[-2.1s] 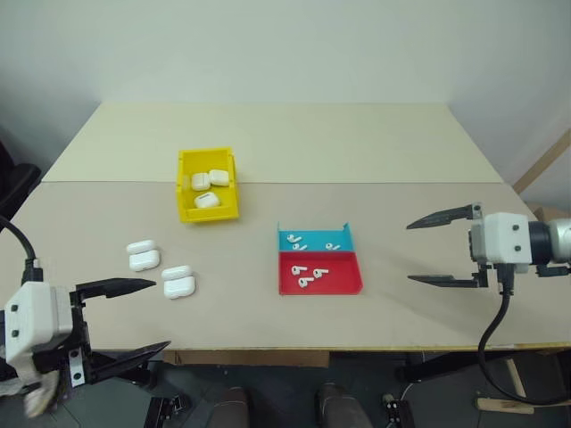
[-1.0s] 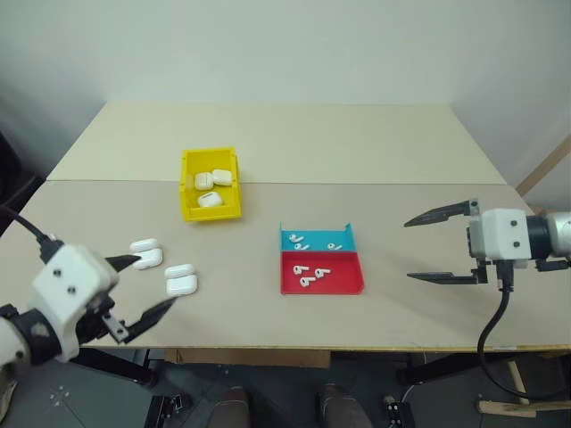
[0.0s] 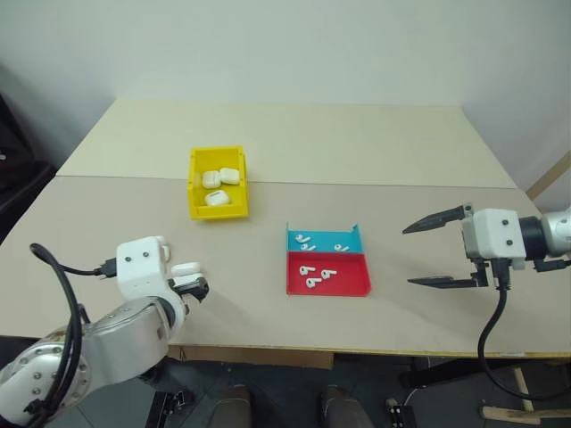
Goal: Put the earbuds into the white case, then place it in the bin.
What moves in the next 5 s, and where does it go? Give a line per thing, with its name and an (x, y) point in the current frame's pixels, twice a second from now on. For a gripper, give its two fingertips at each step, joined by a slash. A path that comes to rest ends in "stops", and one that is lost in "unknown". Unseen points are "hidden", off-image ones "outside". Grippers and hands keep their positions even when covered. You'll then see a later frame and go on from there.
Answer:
white earbud charging case: (187, 278) (187, 278) (187, 278) (187, 278) (187, 278) (188, 278) (192, 276) (178, 236) (203, 226) (225, 244) (234, 281)
left gripper: (161, 276)/(204, 284) (164, 282)/(203, 284) (167, 282)/(203, 283) (170, 281)/(207, 281) (171, 283)/(209, 282) (173, 283)/(211, 281) (178, 282)/(208, 280) (165, 241)/(193, 246) (191, 223)/(218, 241) (214, 235)/(241, 262) (223, 266)/(251, 300)
right gripper: (402, 233)/(408, 280) (403, 237)/(409, 284) (408, 239)/(411, 286) (407, 242)/(411, 290) (411, 242)/(413, 289) (411, 243)/(413, 290) (411, 245)/(414, 292) (404, 224)/(405, 272) (360, 235)/(361, 279) (355, 244)/(359, 283) (344, 251)/(351, 284)

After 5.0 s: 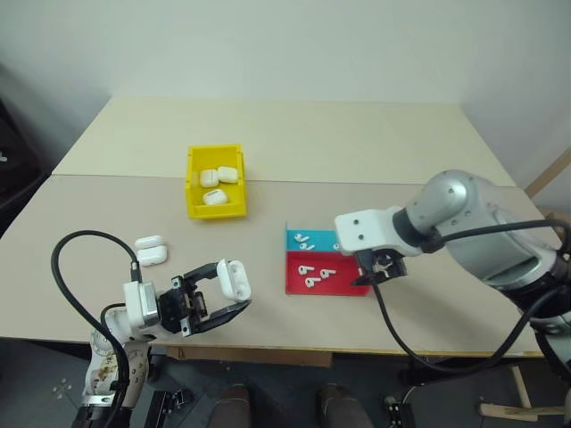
white earbud charging case: (234, 281) (229, 288) (229, 292) (229, 294) (229, 295) (228, 295) (229, 295) (229, 295) (229, 294) (232, 281) (247, 239)
white earbud: (328, 273) (325, 273) (322, 272) (322, 272) (322, 272) (322, 272) hidden hidden hidden hidden (339, 204)
left gripper: (223, 266)/(251, 300) (219, 273)/(248, 309) (219, 276)/(248, 313) (219, 279)/(247, 315) (219, 280)/(247, 316) (219, 280)/(246, 317) (219, 280)/(246, 317) (219, 280)/(246, 317) (220, 279)/(246, 317) (222, 267)/(249, 303) (236, 227)/(265, 264)
right gripper: (344, 251)/(351, 284) (321, 260)/(328, 284) (319, 263)/(324, 282) (318, 264)/(323, 280) (317, 265)/(322, 279) (317, 267)/(321, 278) (318, 268)/(320, 276) (318, 268)/(320, 276) (317, 267)/(320, 275) (320, 250)/(322, 260) (335, 196)/(332, 212)

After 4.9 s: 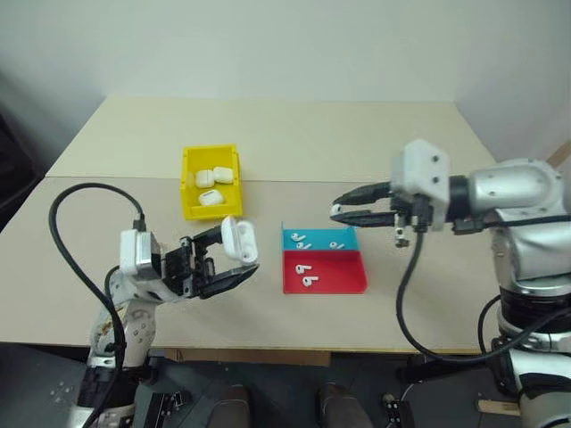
white earbud charging case: (240, 241) (273, 231) (286, 228) (288, 230) (289, 230) (286, 233) (266, 246) (219, 292) (224, 291) (227, 289) (230, 288)
white earbud: (336, 210) (347, 179) (316, 191) (300, 206) (295, 215) (294, 222) (273, 236) (226, 282) (230, 280) (232, 278) (235, 278)
left gripper: (229, 229)/(259, 265) (262, 220)/(291, 259) (277, 219)/(304, 258) (279, 221)/(306, 260) (279, 221)/(307, 261) (277, 224)/(304, 264) (257, 235)/(281, 274) (211, 278)/(235, 317) (215, 277)/(241, 316) (218, 276)/(243, 314) (221, 275)/(246, 313)
right gripper: (333, 203)/(330, 218) (343, 169)/(340, 190) (311, 179)/(309, 202) (295, 194)/(293, 217) (291, 200)/(289, 226) (298, 191)/(295, 231) (314, 188)/(313, 238) (317, 210)/(323, 240) (306, 217)/(310, 233) (313, 225)/(316, 238) (326, 233)/(330, 245)

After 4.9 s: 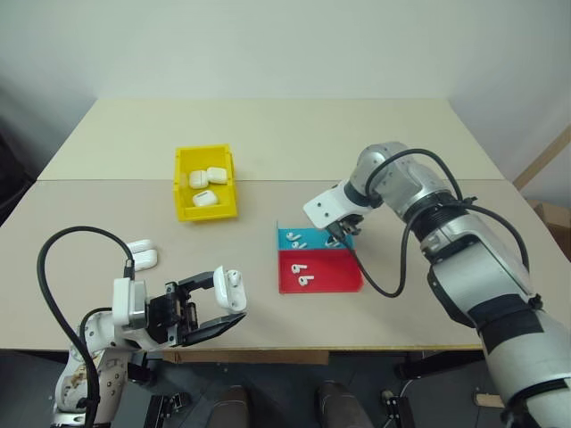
white earbud charging case: (230, 289) (231, 287) (231, 287) (231, 288) (232, 289) (232, 287) (231, 280) (237, 259) (273, 221) (296, 211) (302, 209)
white earbud: (235, 278) (236, 276) (236, 276) (235, 277) (236, 278) (236, 276) (234, 268) (241, 248) (279, 211) (301, 200) (308, 199)
white earbud: (332, 244) (329, 243) (327, 243) (327, 243) hidden hidden hidden (326, 171) (363, 153) (353, 169) (335, 189)
left gripper: (221, 276)/(246, 313) (222, 274)/(247, 311) (222, 274)/(248, 310) (222, 275)/(247, 311) (223, 276)/(248, 312) (223, 273)/(248, 311) (222, 266)/(247, 303) (228, 245)/(254, 284) (264, 211)/(290, 248) (286, 202)/(312, 240) (293, 201)/(319, 239)
right gripper: (325, 232)/(328, 244) (330, 235)/(334, 246) (323, 237)/(328, 248) (322, 238)/(327, 248) (323, 239)/(327, 247) (324, 240)/(327, 247) (322, 238)/(326, 246) (324, 180)/(323, 191) (362, 146)/(358, 159) (354, 159)/(348, 174) (336, 180)/(330, 195)

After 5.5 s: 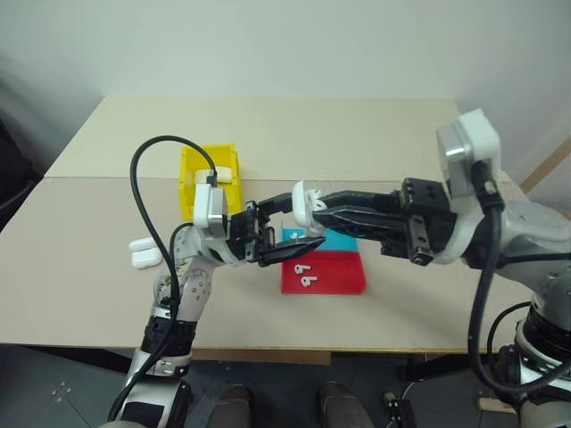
white earbud charging case: (309, 208) (310, 209) (310, 208) (313, 207) (319, 205) (322, 205) (319, 206) (306, 197) (247, 163) (198, 140) (210, 158)
white earbud: (315, 197) (317, 198) (316, 198) (318, 199) (323, 197) (327, 198) hidden hidden hidden hidden hidden
white earbud: (318, 209) (318, 213) (319, 217) (321, 216) (327, 214) (329, 213) (327, 215) hidden hidden hidden hidden
left gripper: (300, 199)/(326, 238) (301, 200)/(326, 240) (301, 199)/(324, 239) (305, 200)/(324, 236) (311, 196)/(330, 232) (314, 195)/(332, 230) (312, 194)/(330, 228) (298, 187)/(317, 217) (236, 162)/(260, 176) (185, 147)/(213, 146) (181, 162)/(213, 170)
right gripper: (319, 200)/(312, 215) (317, 204)/(311, 222) (321, 196)/(316, 225) (338, 160)/(336, 190) (315, 175)/(314, 187) (302, 187)/(303, 193) (283, 187)/(286, 192) (298, 180)/(300, 186) (332, 168)/(334, 173) (355, 160)/(357, 165) (365, 189)/(366, 193)

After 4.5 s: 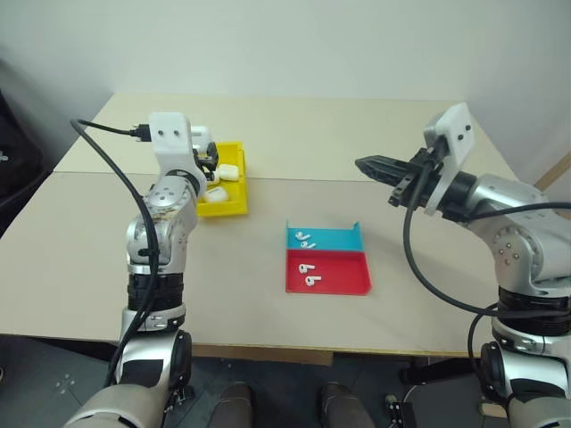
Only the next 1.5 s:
white earbud charging case: (198, 140) (210, 158) (223, 176) (230, 187)
left gripper: (185, 147)/(213, 146) (181, 162)/(213, 170) (176, 176)/(212, 193) (166, 188)/(203, 214)
right gripper: (355, 160)/(357, 165) (365, 189)/(366, 193) (375, 218)/(375, 222) (387, 238)/(387, 242)

